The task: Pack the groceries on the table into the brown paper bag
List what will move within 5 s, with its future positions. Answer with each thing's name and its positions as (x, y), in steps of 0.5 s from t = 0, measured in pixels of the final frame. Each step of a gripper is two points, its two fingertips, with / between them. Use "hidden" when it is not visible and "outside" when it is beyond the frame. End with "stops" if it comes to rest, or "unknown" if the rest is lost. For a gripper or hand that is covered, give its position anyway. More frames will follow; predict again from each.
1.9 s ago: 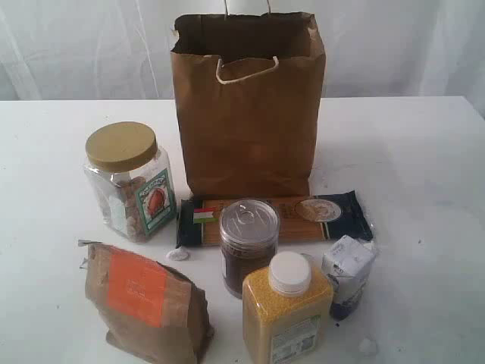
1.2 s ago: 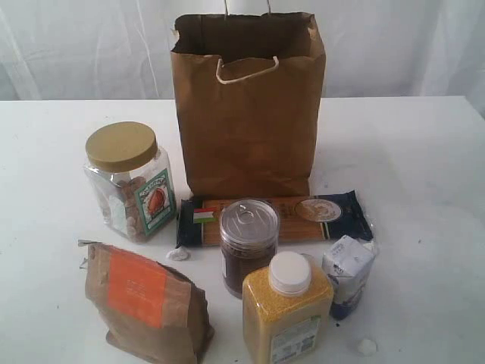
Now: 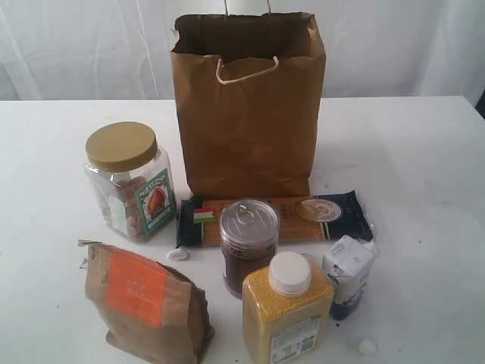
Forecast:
yellow grain bottle with white cap: (287, 312) (287, 312) (287, 312) (287, 312) (287, 312) (287, 312) (291, 315) (273, 281) hidden hidden hidden
robot's right gripper: outside outside outside (340, 98)/(340, 98) (280, 270)/(263, 200) (294, 337)/(275, 257) (301, 340)/(287, 286) (269, 282)/(273, 230) (142, 105)/(178, 62) outside outside

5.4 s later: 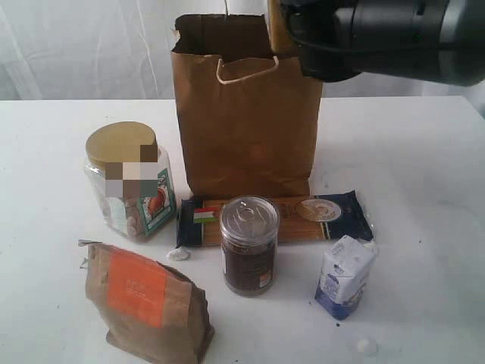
yellow grain bottle with white cap: (294, 19) (249, 41) hidden hidden hidden hidden hidden hidden hidden hidden hidden
dark can with silver lid: (249, 246) (249, 246) (249, 246) (249, 246) (249, 246) (249, 246) (249, 246) (249, 246) (249, 246) (249, 246) (254, 261)
brown paper bag with handles: (248, 105) (248, 105) (248, 105) (246, 105) (231, 100) (242, 99) (235, 99) (221, 100) stops
robot's right gripper: outside outside (195, 13)/(236, 18) (191, 19)/(231, 22) (182, 6)/(244, 10) (182, 3)/(244, 8) outside outside (174, 54)/(190, 38) (230, 225)/(263, 196) (229, 233)/(265, 192)

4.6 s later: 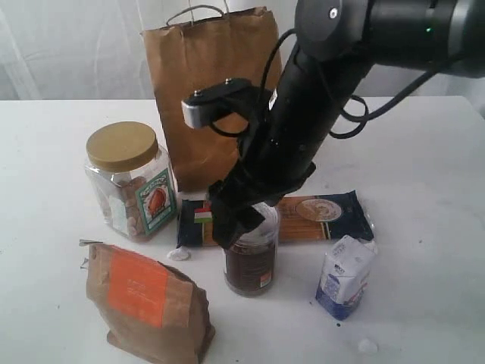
dark can with silver lid: (249, 246) (256, 264) (268, 290) (257, 288) (246, 283) (238, 280) (228, 240) (165, 158) hidden hidden hidden
robot's right gripper: (221, 240)/(263, 202) (230, 233)/(265, 193) (234, 231)/(279, 196) (204, 245)/(275, 249) (217, 242)/(278, 263) (219, 264)/(269, 284) (196, 230)/(250, 228) (167, 175)/(227, 168) outside outside outside

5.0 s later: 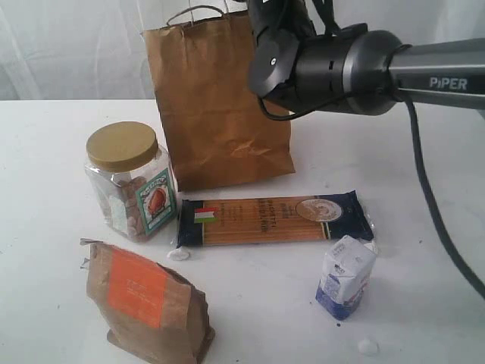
dark can with silver lid: hidden hidden (230, 23) (233, 26) (241, 35) hidden hidden hidden hidden hidden hidden
brown paper bag with handles: (219, 99) (221, 100) (222, 106) (228, 108) (229, 108) (230, 107) (230, 106) (232, 106) (235, 104) stops
robot's right gripper: outside outside (205, 10)/(252, 4) (210, 32)/(255, 12) (224, 54)/(266, 34) (223, 55)/(266, 36) (219, 53)/(273, 29) (221, 16)/outside (228, 72)/(281, 38) outside outside

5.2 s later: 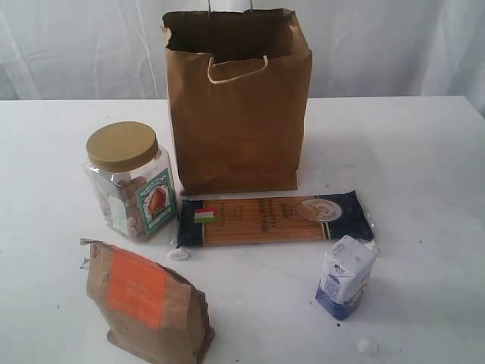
robot's left gripper: outside outside outside outside outside outside outside outside (39, 107)/(40, 109) (67, 85)/(82, 88) (130, 122)/(131, 122)
robot's right gripper: outside (455, 39)/(456, 39) outside outside outside outside (477, 126)/(477, 126) (469, 159)/(469, 159) (468, 165)/(468, 165) (449, 195)/(449, 195) (435, 207)/(435, 207)

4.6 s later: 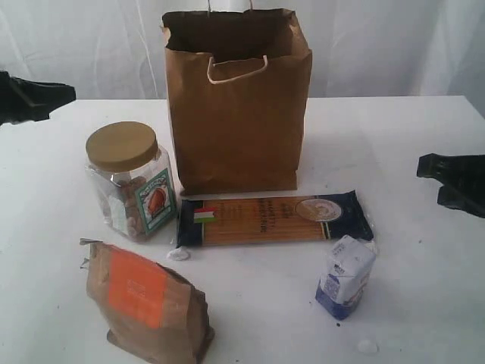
nut jar with gold lid: (130, 182) (132, 188) (134, 193) (134, 193) (135, 194) (135, 196) (136, 197) (137, 192) (139, 176) (144, 181) (148, 183)
robot's left gripper: (77, 87)/(89, 90) (133, 135)/(133, 136) (112, 176)/(112, 177) (81, 138)/(92, 162) (82, 125)/(98, 152) (93, 118)/(108, 149) (126, 199)/(129, 233) (130, 189)/(137, 219) (132, 164)/(147, 184) (130, 195)/(135, 228) (133, 168)/(139, 204)
robot's right gripper: (445, 197)/(445, 197) (435, 207)/(435, 207) (436, 203)/(436, 203) (435, 206)/(435, 206) stops

